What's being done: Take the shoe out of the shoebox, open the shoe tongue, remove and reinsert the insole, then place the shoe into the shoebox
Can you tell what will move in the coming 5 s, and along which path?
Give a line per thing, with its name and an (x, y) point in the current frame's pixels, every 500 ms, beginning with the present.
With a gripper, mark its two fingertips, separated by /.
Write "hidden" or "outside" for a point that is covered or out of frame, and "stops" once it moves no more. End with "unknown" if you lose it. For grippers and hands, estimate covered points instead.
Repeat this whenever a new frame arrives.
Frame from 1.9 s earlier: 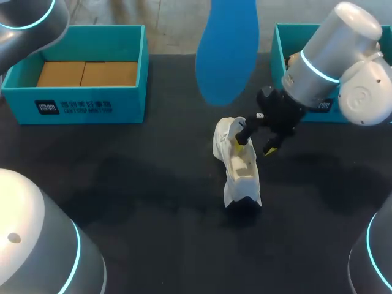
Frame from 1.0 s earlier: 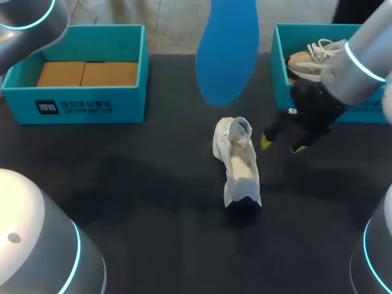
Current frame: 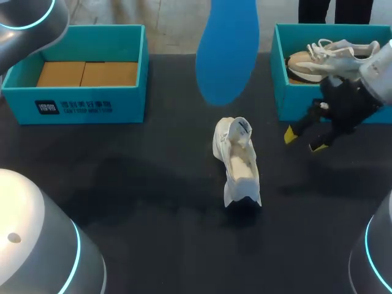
black and blue insole: (228, 44) (228, 44) (228, 44) (228, 44) (228, 43) (228, 39) (227, 35) (227, 30) (230, 35) (237, 53) (236, 70)
robot's left gripper: outside outside outside outside outside outside outside (235, 4)/(234, 7) (234, 6)/(233, 9) (241, 51)/(240, 53) (236, 78)/(235, 80)
robot's right gripper: (285, 143)/(308, 149) (302, 123)/(320, 136) (313, 111)/(326, 129) (315, 100)/(324, 122) (314, 95)/(320, 117) stops

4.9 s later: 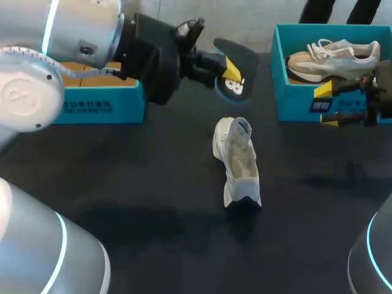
black and blue insole: (236, 69) (233, 72) (236, 83) (243, 108) (244, 119) (240, 113) (228, 117) (225, 119) stops
robot's left gripper: (240, 76)/(238, 78) (233, 76)/(232, 78) (237, 89)/(236, 91) (241, 121)/(240, 122) (242, 135)/(242, 135) (240, 131)/(239, 132) (227, 134)/(227, 135) (225, 136)/(224, 137) stops
robot's right gripper: (314, 96)/(320, 118) (314, 96)/(320, 118) (314, 96)/(320, 118) (314, 96)/(320, 118) (314, 96)/(320, 118) (314, 96)/(320, 118) (314, 96)/(320, 118) (314, 95)/(320, 118) (316, 84)/(321, 109) (297, 79)/(298, 106) (274, 78)/(273, 106)

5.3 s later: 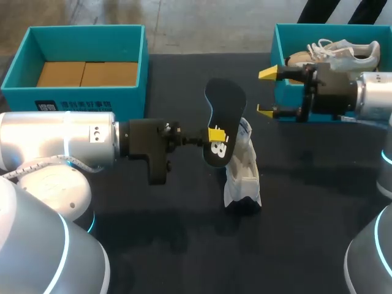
robot's left gripper: (224, 136)/(223, 136) (224, 136)/(223, 136) (224, 136)/(223, 136) (224, 136)/(223, 136) (224, 136)/(223, 136) (224, 136)/(223, 136) (224, 136)/(223, 136) (224, 136)/(223, 136) (225, 132)/(222, 135) (215, 120)/(205, 131) (188, 107)/(178, 120)
robot's right gripper: (260, 77)/(259, 106) (245, 84)/(245, 103) (238, 87)/(238, 108) (230, 86)/(230, 101) (230, 82)/(230, 93) (236, 87)/(236, 91) (236, 88)/(236, 93) (233, 89)/(233, 91) (233, 91)/(233, 92) (236, 93)/(236, 94) (239, 96)/(239, 97)

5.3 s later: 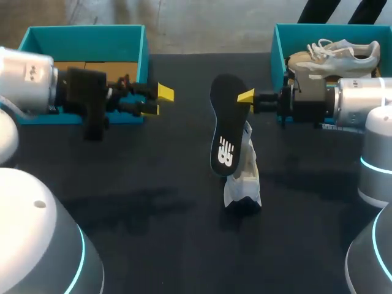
black and blue insole: (229, 123) (228, 128) (227, 130) stops
robot's left gripper: (173, 97)/(160, 110) (166, 83)/(146, 96) (174, 70)/(146, 85) (179, 66)/(148, 79) (218, 83)/(180, 99) (228, 77)/(188, 83) (226, 73)/(185, 74) (234, 61)/(193, 65) (213, 67)/(176, 80) (194, 65)/(167, 84) (187, 65)/(172, 84)
robot's right gripper: (238, 99)/(238, 101) (235, 105)/(236, 106) (235, 107)/(236, 109) stops

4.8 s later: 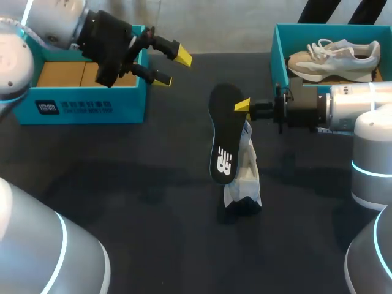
robot's left gripper: (190, 62)/(171, 81) (184, 67)/(173, 87) (185, 78)/(175, 99) (181, 93)/(179, 114) (190, 98)/(193, 119) (202, 101)/(204, 117) (209, 104)/(210, 116) (216, 102)/(217, 112) (221, 104)/(221, 112) (225, 105)/(225, 111) (227, 107)/(226, 110)

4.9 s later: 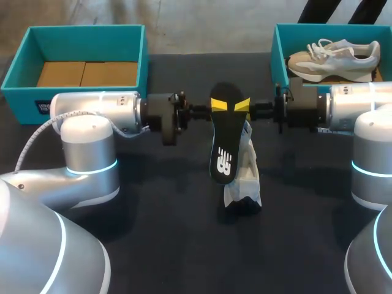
black and blue insole: (228, 131) (226, 133) (225, 135) (224, 137) (214, 159) (208, 180) (206, 187) (204, 188) (202, 190) (212, 199) (224, 211)
robot's left gripper: (226, 107)/(226, 110) (227, 108)/(227, 109) (226, 107)/(226, 108) (224, 113)/(224, 114) (215, 133)/(215, 134) (209, 154)/(209, 156) (207, 160)/(206, 161) (205, 161)/(205, 163) (203, 161)/(203, 162) (212, 172)/(212, 174) (222, 181)/(221, 183)
robot's right gripper: (235, 109)/(235, 110) (235, 108)/(235, 110) (236, 99)/(239, 118) (251, 100)/(258, 126) (272, 108)/(283, 132) (299, 111)/(316, 133) (316, 102)/(338, 121) (322, 104)/(345, 123) stops

